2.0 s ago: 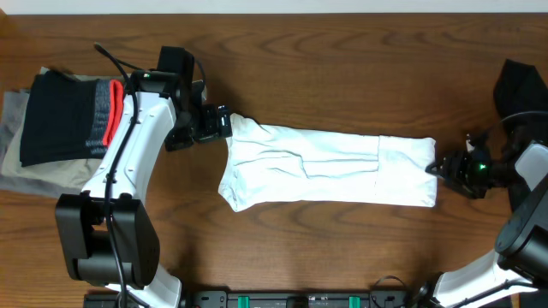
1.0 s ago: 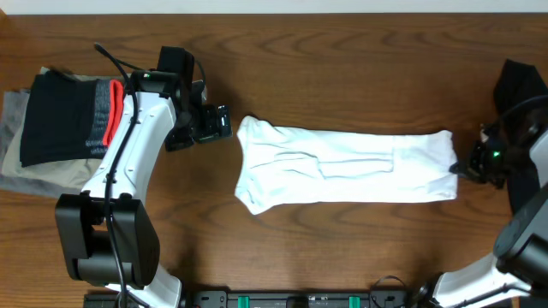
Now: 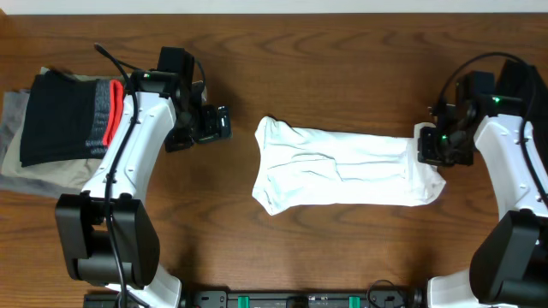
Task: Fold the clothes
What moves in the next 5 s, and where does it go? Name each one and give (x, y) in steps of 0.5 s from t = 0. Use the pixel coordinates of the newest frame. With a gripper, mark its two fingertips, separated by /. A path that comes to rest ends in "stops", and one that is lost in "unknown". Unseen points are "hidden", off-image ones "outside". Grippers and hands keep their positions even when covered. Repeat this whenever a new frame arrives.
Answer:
white garment: (344, 167) (338, 167) (334, 167) stops
robot's right gripper: (423, 159)/(423, 159) (400, 158)/(400, 158) (383, 158)/(383, 158) (370, 154)/(377, 155) (384, 158)/(384, 158) (358, 179)/(358, 179) (358, 185)/(358, 185) (379, 127)/(380, 127) (361, 141)/(361, 141) (374, 127)/(374, 127) (364, 165)/(365, 165)

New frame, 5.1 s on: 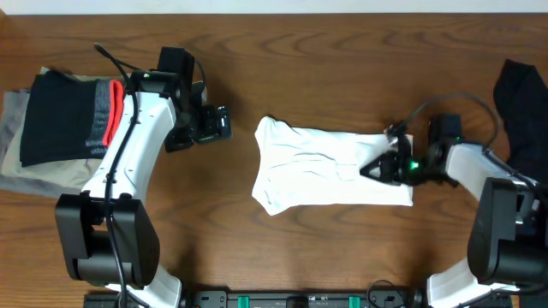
robot's left gripper: (191, 142)/(230, 134) (191, 143)/(230, 135) (191, 143)/(230, 135) (191, 143)/(230, 135) (192, 137)/(231, 129) (220, 142)/(253, 135) (234, 152)/(262, 143) (247, 163)/(271, 152) (278, 172)/(301, 163) (287, 172)/(296, 169) (268, 173)/(269, 173)
robot's right gripper: (361, 174)/(362, 175) (365, 172)/(366, 172) (372, 146)/(374, 147) (369, 159)/(370, 159) (407, 112)/(440, 123) (408, 117)/(441, 130) (408, 118)/(442, 130) (408, 118)/(442, 129) (408, 119)/(442, 130) stops

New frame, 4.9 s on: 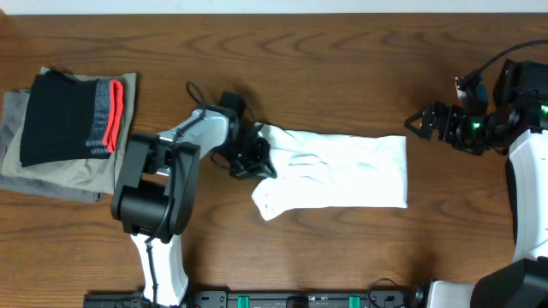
white garment: (327, 170) (318, 169) (316, 169) (317, 169) (317, 169) (317, 169) (317, 169) (314, 169) (297, 169) (262, 168) (256, 167)
robot's left gripper: (275, 175)/(275, 175) (250, 169)/(276, 160) (258, 171)/(284, 166) (252, 168)/(276, 162) (259, 174)/(282, 173) (255, 165)/(280, 160) (267, 169)/(293, 166) (265, 167)/(274, 166) (244, 168)/(245, 168) (207, 158)/(208, 158) (216, 157)/(217, 157)
robot's right gripper: (407, 122)/(441, 134) (407, 122)/(441, 134) (407, 123)/(441, 135) (407, 125)/(440, 137) (407, 125)/(440, 137) (405, 126)/(438, 137) (403, 126)/(437, 137) (403, 126)/(437, 137) (403, 126)/(437, 137) (403, 127)/(435, 136) (368, 141)/(401, 148)

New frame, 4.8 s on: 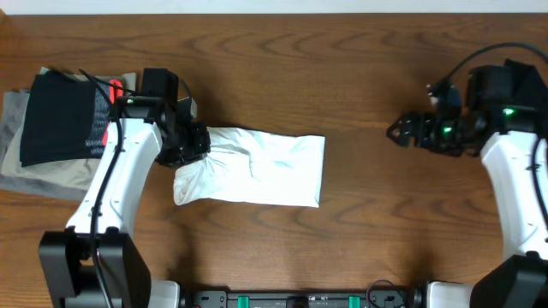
white garment: (250, 166) (266, 169) (276, 171) (282, 172) (285, 172) stops
robot's left gripper: (204, 153)/(205, 153) (249, 164)/(250, 164) (286, 165)/(287, 166) (299, 171)/(301, 172) (309, 164)/(316, 166) (305, 159)/(331, 166) (316, 161)/(345, 172) (315, 159)/(344, 170) (339, 156)/(368, 173) (199, 101)/(239, 96) (140, 134)/(183, 114)
robot's right gripper: (387, 132)/(420, 140) (345, 156)/(376, 162) (346, 156)/(378, 164) (346, 156)/(378, 164) (346, 156)/(379, 165) (346, 156)/(378, 165) (349, 155)/(381, 165) (386, 146)/(416, 163) (395, 145)/(424, 163) (369, 130)/(396, 139) (298, 155)/(327, 145)

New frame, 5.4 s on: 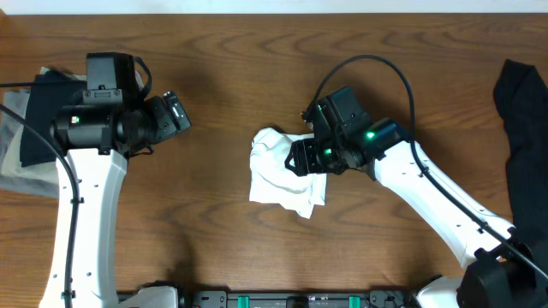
white garment: (289, 171) (289, 171) (289, 171) (292, 169) (295, 166) (301, 164) stops
robot's right gripper: (286, 164)/(309, 163) (287, 164)/(312, 171) (284, 155)/(303, 164) (301, 154)/(304, 155) (319, 144)/(319, 144) (326, 129)/(332, 131) (336, 114)/(350, 118) (299, 151)/(320, 157) (302, 155)/(321, 163) (299, 158)/(315, 167) (301, 162)/(306, 165)

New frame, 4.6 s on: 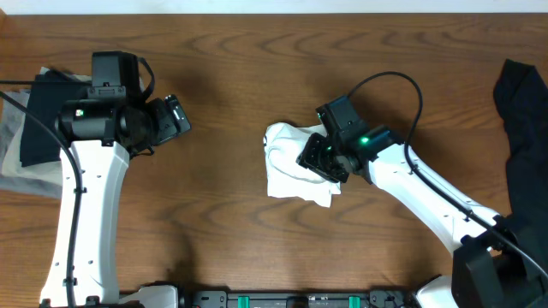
white garment: (302, 163) (302, 163) (302, 163) (304, 161) (306, 158) (311, 156) stops
robot's right gripper: (298, 160)/(313, 168) (302, 160)/(305, 162) (310, 145)/(312, 146) (322, 127)/(322, 127) (342, 123)/(342, 123) (354, 119)/(363, 124) (376, 114)/(403, 129) (339, 132)/(360, 136) (327, 141)/(343, 144) (341, 146)/(346, 147) (360, 152)/(365, 153)

